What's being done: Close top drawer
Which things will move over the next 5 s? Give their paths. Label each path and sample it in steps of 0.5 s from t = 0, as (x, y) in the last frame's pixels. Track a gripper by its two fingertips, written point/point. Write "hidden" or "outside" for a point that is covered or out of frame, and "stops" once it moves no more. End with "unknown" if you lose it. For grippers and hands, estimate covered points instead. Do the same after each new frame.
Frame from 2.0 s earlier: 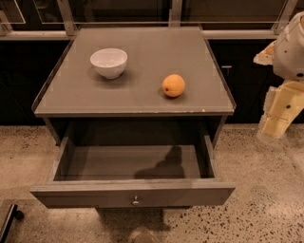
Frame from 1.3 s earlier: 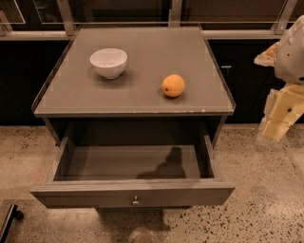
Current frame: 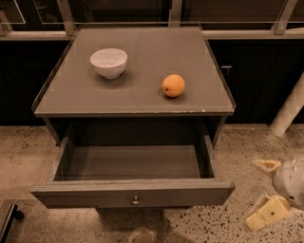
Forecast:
gray wooden drawer with metal knob: (134, 169) (134, 169) (134, 169) (134, 169) (134, 169) (134, 169) (134, 164) (135, 159) (135, 157) (135, 155) (135, 149)
white robot gripper with yellow fingers: (253, 163)/(244, 227) (244, 174)/(238, 212) (237, 186)/(237, 194) (235, 197)/(234, 205) (225, 214)/(225, 221) (205, 206)/(206, 212) (197, 202)/(198, 206) (193, 194)/(194, 199) (190, 187)/(191, 192) (183, 177)/(184, 181) (182, 168)/(182, 172)

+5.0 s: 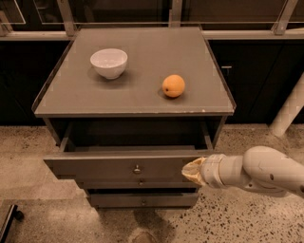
gray wooden drawer with metal knob: (135, 149) (135, 149) (136, 146) (136, 143) (136, 140) stops
white robot gripper with yellow fingers: (182, 168)/(182, 172) (188, 166)/(188, 169) (194, 160)/(194, 164) (199, 157)/(199, 160) (201, 152)/(201, 156) (201, 150)/(202, 154) (200, 150)/(201, 154) (202, 148)/(202, 151) (203, 145)/(202, 149) (199, 143)/(199, 147) (203, 138)/(195, 152)

